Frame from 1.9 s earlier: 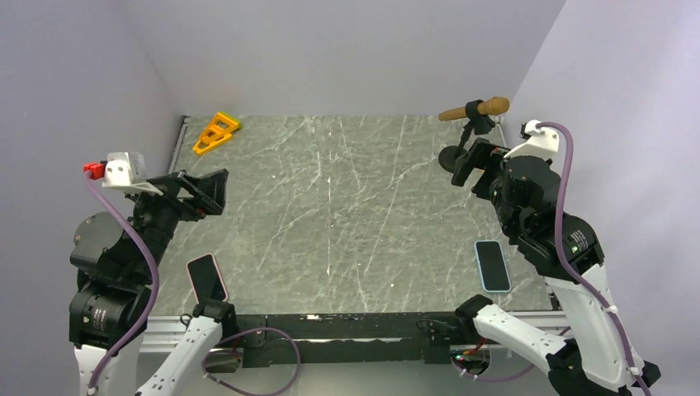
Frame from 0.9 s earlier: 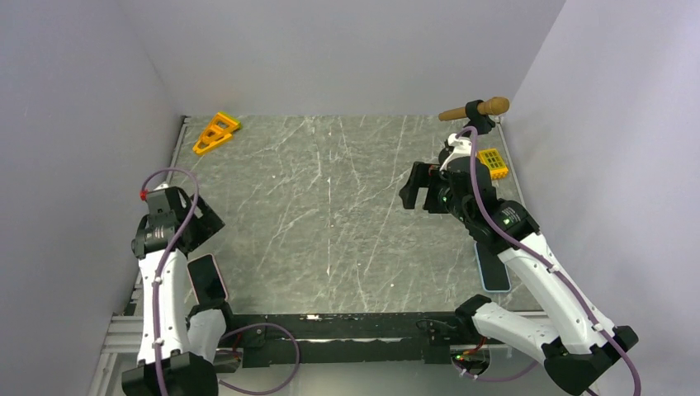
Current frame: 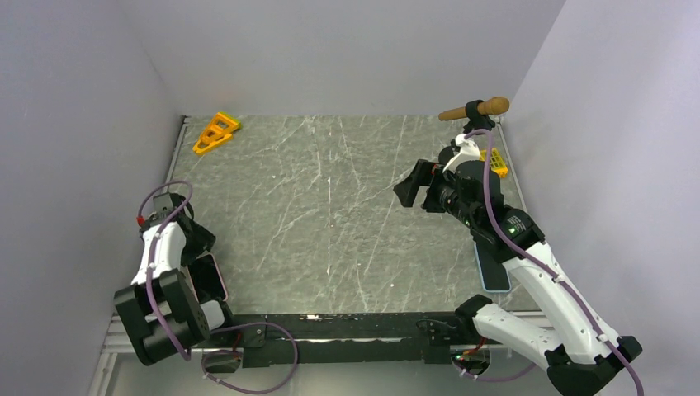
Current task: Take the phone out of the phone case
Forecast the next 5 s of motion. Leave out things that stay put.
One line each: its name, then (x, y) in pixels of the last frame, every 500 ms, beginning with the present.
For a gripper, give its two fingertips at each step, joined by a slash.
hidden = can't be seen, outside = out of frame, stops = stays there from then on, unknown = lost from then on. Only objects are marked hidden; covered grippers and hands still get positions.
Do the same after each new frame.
black phone: (207, 279) (207, 279) (210, 278) (221, 276) (238, 271) (247, 267) (250, 267) (259, 263) (276, 250) (300, 243) (329, 222)
pink phone case: (207, 279) (207, 279) (210, 278) (221, 276) (238, 271) (247, 267) (250, 267) (259, 263) (276, 250) (300, 243) (329, 222)
robot's left gripper: (182, 277)/(206, 252) (188, 279)/(211, 254) (194, 275)/(214, 253) (203, 273)/(219, 250) (232, 271)/(246, 242) (238, 279)/(255, 251) (243, 277)/(253, 258) (253, 268)/(267, 248) (278, 259)/(288, 243) (283, 251)/(295, 232) (278, 227)/(292, 216)
robot's right gripper: (396, 187)/(427, 190) (395, 186)/(426, 189) (394, 186)/(424, 191) (386, 194)/(415, 199) (374, 204)/(402, 207) (370, 209)/(397, 212) (354, 222)/(384, 223) (319, 258)/(347, 251) (289, 274)/(311, 263) (296, 262)/(298, 261) (341, 235)/(342, 235)

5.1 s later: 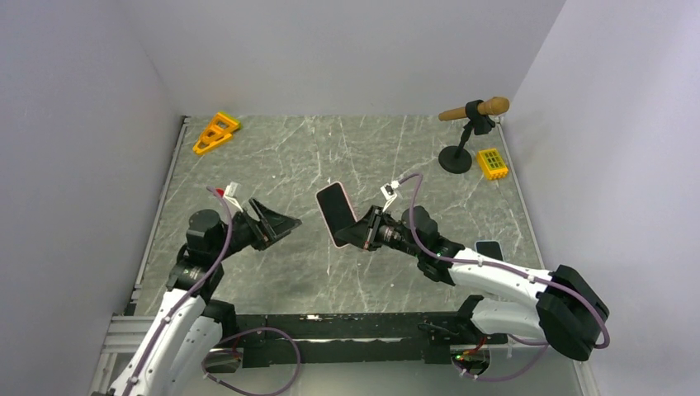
black phone: (338, 214) (319, 216) (311, 221) (309, 218) (302, 212) (301, 207) (298, 203) (302, 211) (309, 218) (319, 220) (320, 220)
pink phone case: (338, 214) (319, 216) (311, 221) (309, 218) (302, 212) (301, 207) (298, 203) (302, 211) (309, 218) (319, 220) (320, 220)
robot's left gripper: (289, 229)/(299, 219) (310, 216)/(312, 214) (314, 209)/(314, 208) (308, 206)/(308, 205) (299, 200)/(298, 199) (297, 196)/(297, 194) (298, 195)/(297, 193) (298, 197)/(297, 194) (305, 208)/(305, 207) (321, 208)/(322, 207) (324, 209)/(324, 208)
robot's right gripper: (336, 234)/(338, 234) (319, 238)/(320, 238) (315, 235)/(326, 231) (328, 247)/(342, 238) (311, 244)/(315, 240) (310, 235)/(311, 234) (305, 235)/(307, 231) (314, 229)/(314, 229) (341, 255)/(361, 243) (338, 266)/(351, 259) (336, 256)/(338, 252)

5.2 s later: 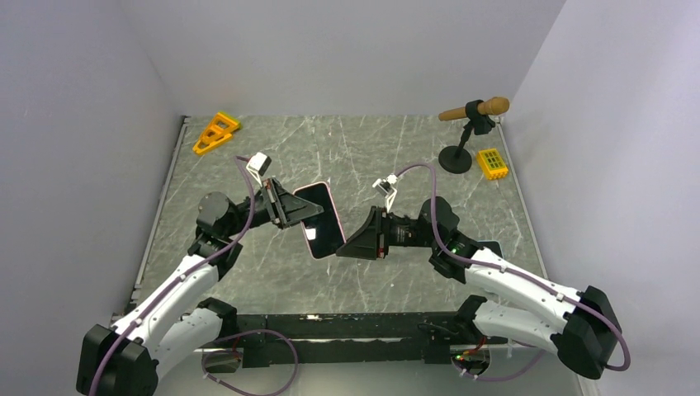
black phone: (320, 220) (313, 198) (305, 174) (297, 165) (297, 170) (295, 172) (292, 178) (289, 183) (293, 183) (296, 187) (295, 194)
pink phone case: (320, 220) (313, 198) (305, 174) (297, 165) (297, 170) (295, 172) (292, 178) (289, 183) (293, 184) (296, 187) (295, 194)
robot's left gripper: (323, 208)/(323, 207) (321, 201)/(320, 200) (311, 159)/(310, 156) (303, 150)/(302, 148) (304, 156)/(303, 154) (303, 157)/(302, 155) (302, 165)/(301, 163) (301, 167)/(300, 164) (305, 169)/(304, 165) (308, 170)/(307, 167) (307, 177)/(306, 176)
robot's right gripper: (337, 250)/(338, 248) (336, 245)/(336, 244) (315, 200)/(315, 199) (322, 201)/(328, 196) (319, 196)/(321, 195) (310, 197)/(310, 197) (306, 208)/(306, 208) (300, 214)/(300, 212) (304, 208)/(304, 208) (327, 216)/(337, 211) (310, 228)/(311, 228)

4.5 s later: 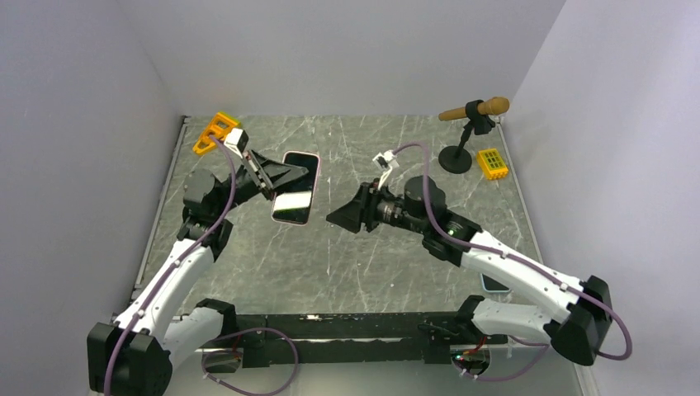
black phone: (295, 188) (295, 195) (297, 193) (297, 190) (305, 178) (307, 173) (307, 171) stops
pink phone case: (295, 188) (295, 195) (297, 193) (297, 190) (305, 178) (307, 173) (307, 171) stops
robot's left gripper: (307, 171)/(307, 168) (307, 177)/(306, 176) (308, 176)/(307, 174) (310, 174)/(310, 173) (309, 192)/(307, 184) (289, 201)/(296, 209) (293, 206)/(296, 208) (295, 204)/(297, 204) (294, 205)/(297, 206) (296, 203)/(298, 202) (294, 201)/(295, 198)
robot's right gripper: (327, 217)/(336, 212) (310, 228)/(311, 228) (305, 228)/(307, 228) (297, 221)/(298, 222) (300, 212)/(300, 213) (304, 203)/(304, 203) (304, 202)/(304, 203) (303, 200)/(303, 201) (302, 199)/(302, 200) stops

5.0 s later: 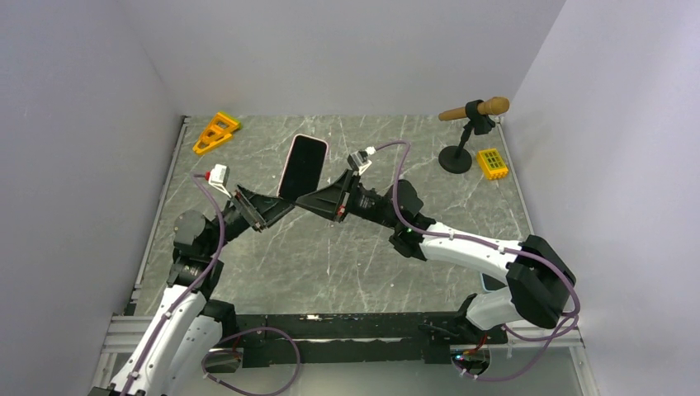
black phone: (303, 170) (302, 175) (302, 175) (311, 196) (339, 214) (352, 215) (353, 219) (393, 195) (421, 188) stops
pink phone case: (303, 170) (302, 175) (302, 175) (277, 182) (255, 175) (263, 170) (264, 178) stops
robot's left gripper: (293, 202)/(295, 198) (289, 195)/(289, 191) (290, 191)/(290, 190) (272, 199)/(274, 196) (245, 183)/(246, 180) (252, 177)/(253, 174) (231, 187)/(245, 164) (254, 171)/(271, 154) (284, 164)/(301, 154) stops
robot's right gripper: (297, 201)/(297, 202) (295, 206)/(295, 207) (294, 205)/(294, 206) (285, 234)/(286, 234) (336, 242)/(336, 242) (348, 244)/(348, 244) (349, 245)/(349, 246) (383, 215)/(384, 216) (412, 200)/(412, 201) (412, 193)/(420, 211) (461, 209)/(482, 232)

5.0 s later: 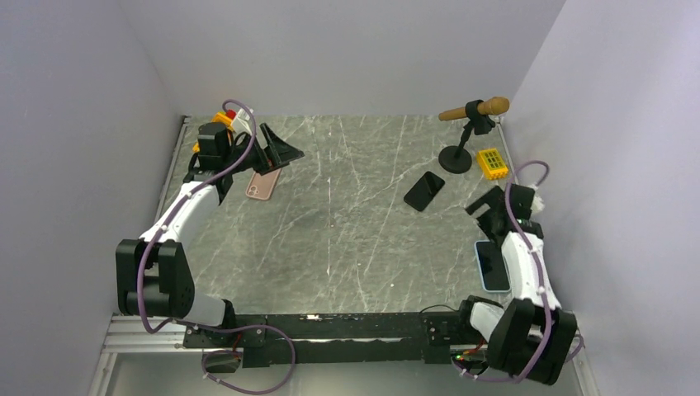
phone in light blue case: (492, 266) (492, 266) (475, 257) (471, 254) (470, 252) (449, 238) (407, 220) (362, 206) (347, 211) (340, 211) (325, 213)
robot's left gripper: (288, 162)/(302, 153) (293, 164)/(308, 156) (294, 164)/(308, 156) (294, 167)/(308, 159) (288, 174)/(307, 166) (294, 166)/(312, 161) (322, 170)/(333, 167) (330, 183)/(341, 182) (341, 189)/(348, 189) (343, 190)/(345, 191) (320, 178)/(321, 178)
robot's right gripper: (471, 212)/(491, 237) (514, 249)/(520, 280) (473, 242)/(482, 272) (462, 241)/(478, 268) (462, 249)/(473, 265) (453, 241)/(467, 259) (392, 222)/(411, 225) (349, 210)/(369, 210) (334, 214)/(355, 213) (329, 216)/(357, 212) (366, 226)/(396, 220)

